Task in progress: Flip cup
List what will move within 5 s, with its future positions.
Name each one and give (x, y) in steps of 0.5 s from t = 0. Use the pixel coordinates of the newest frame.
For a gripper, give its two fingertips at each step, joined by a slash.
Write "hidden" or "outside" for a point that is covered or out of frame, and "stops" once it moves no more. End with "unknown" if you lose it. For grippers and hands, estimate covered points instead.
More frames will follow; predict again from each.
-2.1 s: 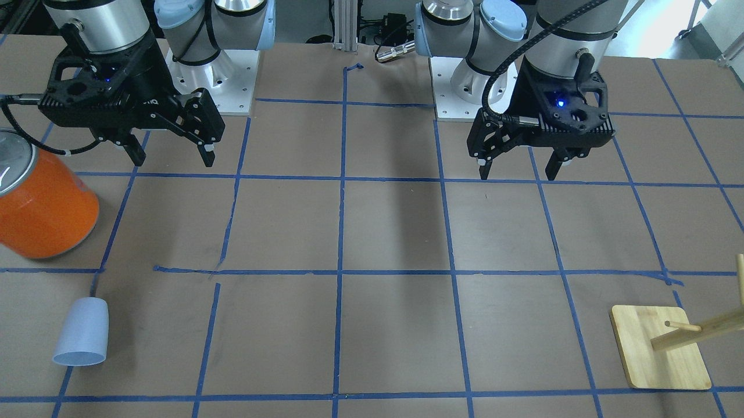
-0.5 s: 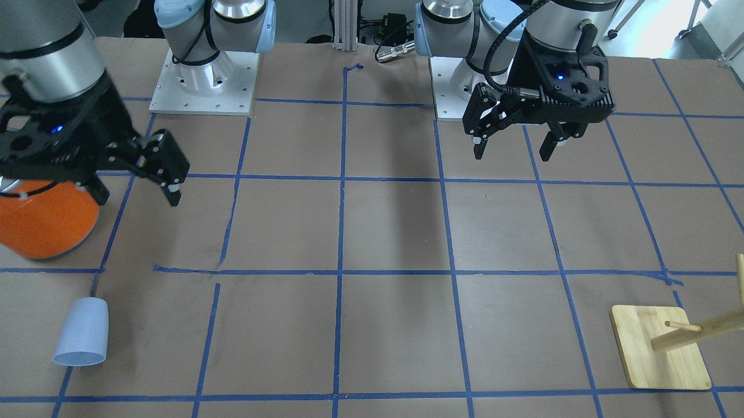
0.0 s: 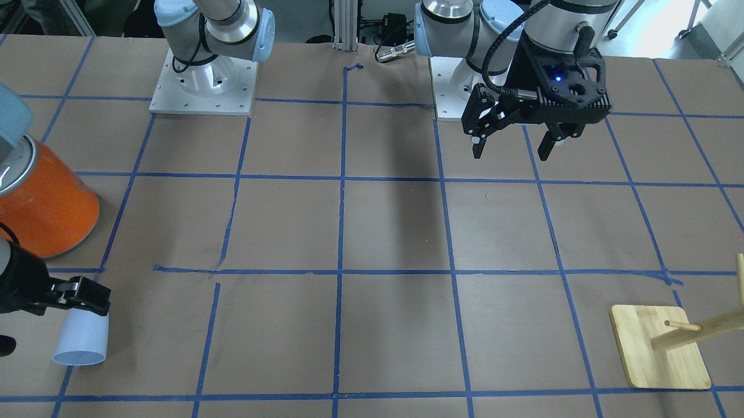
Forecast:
light blue cup: (83, 332) (83, 332) (94, 332) (111, 333) (195, 325) (304, 313) (362, 305) (373, 299) (384, 294) stops
robot's left gripper: (538, 158)/(478, 156) (537, 159)/(478, 157) (537, 159)/(478, 158) (537, 160)/(477, 158) (537, 160)/(477, 158) (537, 160)/(477, 158) (537, 160)/(477, 158) (537, 160)/(477, 159) (537, 160)/(477, 158) (531, 161)/(471, 158) (504, 201)/(452, 193)
robot's right gripper: (104, 307)/(45, 306) (88, 324)/(33, 329) (111, 330)/(62, 336) (126, 328)/(84, 337) (251, 310)/(214, 336) (341, 299)/(324, 334) (372, 279)/(373, 314) (371, 264)/(374, 303) (334, 236)/(329, 280) (236, 184)/(200, 226) (214, 141)/(150, 161)

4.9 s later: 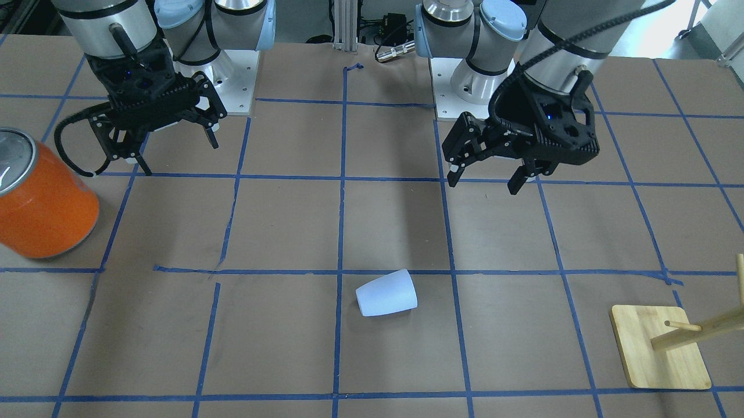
light blue cup: (386, 293) (386, 293) (386, 293) (386, 293) (386, 293) (386, 293) (387, 293) (389, 294) (401, 301) (420, 312) (459, 320)
robot's left gripper: (506, 194)/(452, 187) (477, 234)/(440, 227) (446, 266)/(417, 262) (432, 278)/(407, 277) (420, 283)/(397, 285) (408, 281)/(385, 283) (402, 290)/(387, 294) (395, 297)/(393, 298) (397, 305)/(396, 306) (426, 318)/(424, 319) (481, 326)/(479, 327)
robot's right gripper: (212, 144)/(151, 168) (221, 127)/(157, 130) (213, 131)/(152, 127) (205, 132)/(143, 127) (206, 133)/(145, 128) stops

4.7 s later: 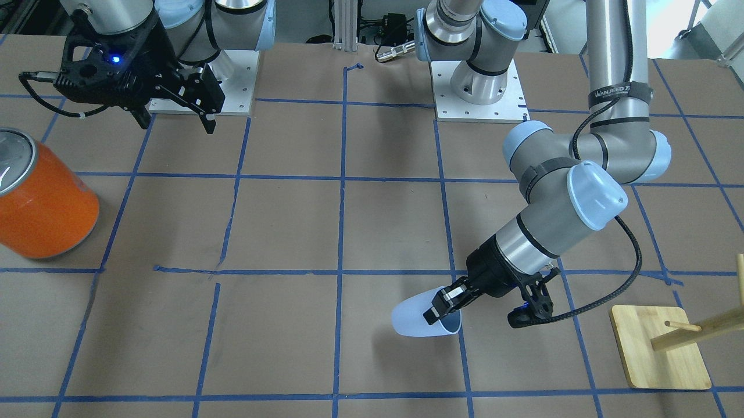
light blue cup: (425, 315) (473, 322) (520, 330) (541, 334) (539, 335) stops
robot's left gripper: (441, 324)/(439, 324) (496, 327)/(493, 327) (523, 333)/(520, 333) (530, 342)/(527, 342) (526, 345)/(524, 345) (528, 343)/(518, 343) (549, 334)/(502, 334) (550, 280)/(499, 280) (538, 200)/(480, 196) (549, 140)/(488, 137) (552, 131)/(491, 128)

